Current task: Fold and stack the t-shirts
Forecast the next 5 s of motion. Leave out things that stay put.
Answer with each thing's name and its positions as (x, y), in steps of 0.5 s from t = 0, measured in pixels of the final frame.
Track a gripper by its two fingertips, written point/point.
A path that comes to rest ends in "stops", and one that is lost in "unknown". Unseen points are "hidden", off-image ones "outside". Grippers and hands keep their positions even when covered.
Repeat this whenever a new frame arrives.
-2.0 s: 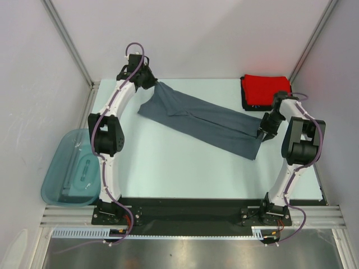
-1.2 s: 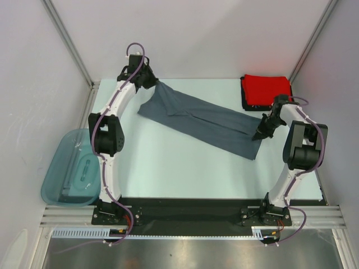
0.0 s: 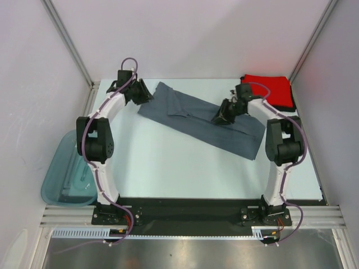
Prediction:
grey t-shirt: (203, 120) (203, 120) (203, 120) (203, 120) (203, 120) (203, 120) (203, 120) (203, 120) (201, 122) (189, 128) (179, 144)
robot's left gripper: (149, 101)/(153, 98) (148, 111)/(151, 109) (159, 105)/(162, 103) (163, 120)/(165, 118) (147, 118)/(153, 112) (145, 125)/(152, 116) (146, 120)/(149, 114) (144, 118)/(145, 116) (144, 115)/(144, 115) (140, 104)/(140, 104) (135, 101)/(140, 95)
robot's right gripper: (212, 122)/(215, 124) (188, 119)/(191, 122) (188, 121)/(190, 124) (224, 130)/(226, 134) (238, 135)/(242, 141) (244, 147)/(253, 156) (247, 153)/(254, 161) (250, 153)/(257, 159) (250, 157)/(250, 157) (221, 177)/(221, 177) (172, 197)/(175, 196)

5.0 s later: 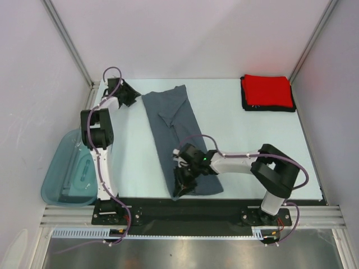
robot's left gripper: (136, 100)/(140, 95) (133, 100)/(140, 94) (136, 107)/(144, 101) (140, 112)/(145, 108) (144, 108)/(149, 103) (147, 104)/(149, 99) (151, 97)/(151, 97) (164, 90)/(164, 90) (159, 90)/(161, 84) (150, 113)/(156, 108) (152, 179)/(158, 175)
robot's right gripper: (175, 196)/(177, 196) (173, 181)/(184, 178) (178, 139)/(192, 140) (190, 111)/(198, 114) (188, 99)/(194, 103) (186, 95)/(189, 98) (192, 95)/(192, 95) (204, 92)/(204, 92) (204, 87)/(208, 91) (217, 100)/(224, 106) (206, 173)/(213, 175)

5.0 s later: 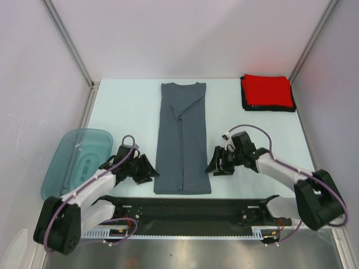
grey t-shirt: (183, 140) (183, 140) (183, 140) (183, 139) (182, 134) (183, 121) (183, 117) stops
robot's left gripper: (152, 179)/(158, 175) (155, 187)/(159, 184) (154, 190)/(158, 187) (156, 190)/(156, 190) (159, 172)/(159, 172) (161, 126)/(161, 126) (162, 120)/(162, 120) (162, 118)/(162, 118) (150, 115)/(157, 111) (166, 144)/(170, 141) (164, 144)/(168, 141)
robot's right gripper: (206, 171)/(213, 174) (208, 181)/(214, 184) (205, 187)/(209, 189) (208, 192)/(208, 192) (206, 172)/(206, 172) (204, 125)/(204, 125) (204, 120)/(204, 120) (204, 117)/(204, 117) (215, 110)/(218, 114) (199, 138)/(200, 139) (210, 146)/(210, 146)

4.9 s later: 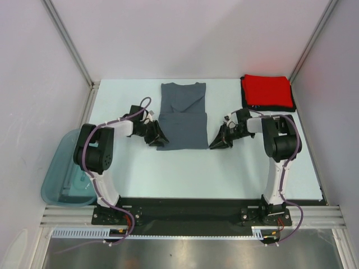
grey t-shirt: (183, 117) (183, 117) (183, 114) (183, 113) (183, 113) (183, 113) (183, 113) (183, 113) (183, 113) (183, 118) (186, 136)
robot's left gripper: (164, 145)/(168, 142) (169, 132)/(173, 128) (167, 120)/(169, 115) (161, 115)/(164, 111) (155, 144)/(160, 136) (163, 153)/(165, 144) (163, 149)/(163, 143) (163, 148)/(163, 142) (163, 146)/(164, 143) (162, 149)/(162, 149) (162, 171)/(162, 171)
robot's right gripper: (210, 147)/(210, 148) (199, 126)/(200, 127) (190, 126)/(191, 126) (205, 117)/(206, 118) (211, 132)/(215, 137) (206, 142)/(210, 149) (208, 137)/(211, 143) (207, 136)/(210, 143) (207, 139)/(208, 142) (209, 146)/(209, 146) (211, 173)/(211, 173)

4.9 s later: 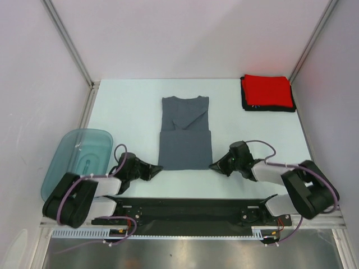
grey t-shirt: (186, 134) (190, 146) (191, 138) (191, 131) (192, 126) (192, 125) stops
robot's left gripper: (162, 167)/(162, 167) (161, 172)/(161, 172) (160, 162)/(160, 162) (168, 117)/(168, 117) (170, 106)/(170, 106) (174, 106)/(174, 106) (168, 94)/(172, 90) (183, 113)/(185, 111) (182, 113)/(184, 111) (182, 110)/(185, 107) (182, 106)/(184, 103)
robot's right gripper: (210, 167)/(210, 167) (213, 185)/(213, 185) (216, 157)/(216, 157) (217, 124)/(217, 124) (217, 111)/(217, 111) (219, 112)/(219, 112) (224, 103)/(228, 107) (202, 115)/(202, 115) (223, 116)/(223, 116) (202, 109)/(202, 110) (211, 104)/(211, 105)

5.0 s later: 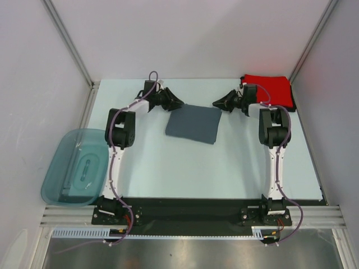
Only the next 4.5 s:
robot's left gripper: (181, 106)/(183, 103) (180, 117)/(182, 114) (170, 128)/(173, 126) (179, 129)/(181, 127) (164, 130)/(167, 127) (170, 141)/(174, 135) (199, 150)/(204, 142) (206, 145)/(209, 138) (209, 144)/(209, 144) (209, 137)/(209, 137)
robot's right gripper: (213, 104)/(213, 105) (194, 113)/(195, 114) (210, 138)/(210, 139) (194, 124)/(194, 124) (217, 130)/(218, 132) (224, 134)/(229, 139) (231, 141)/(239, 146) (232, 145)/(239, 150) (224, 139)/(234, 146) (216, 129)/(223, 138)

